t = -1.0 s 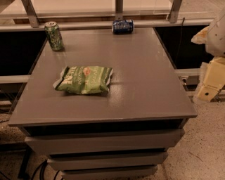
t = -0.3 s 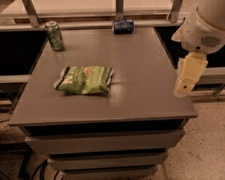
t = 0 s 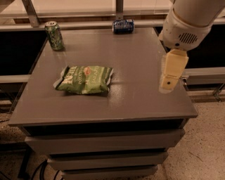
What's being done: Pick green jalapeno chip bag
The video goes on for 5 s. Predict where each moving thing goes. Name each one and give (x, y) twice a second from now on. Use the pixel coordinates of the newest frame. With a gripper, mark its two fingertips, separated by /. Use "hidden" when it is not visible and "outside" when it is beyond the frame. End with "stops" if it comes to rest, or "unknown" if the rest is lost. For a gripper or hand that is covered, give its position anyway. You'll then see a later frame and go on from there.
robot gripper: (165, 91)/(160, 37) (140, 86)/(138, 36) (115, 82)/(115, 34) (97, 83)/(98, 38) (87, 85)/(90, 42) (84, 87)/(87, 47) (81, 91)/(84, 54) (77, 95)/(82, 62) (77, 97)/(82, 70) (79, 91)/(81, 77) (79, 89)/(81, 80)

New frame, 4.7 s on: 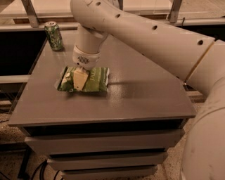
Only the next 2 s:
green jalapeno chip bag: (83, 79) (83, 79) (87, 70) (92, 56) (94, 43)
robot gripper: (79, 90)/(81, 79) (79, 89)/(81, 81) (82, 80)/(84, 72) (86, 66)/(88, 59) (89, 54)/(90, 46)

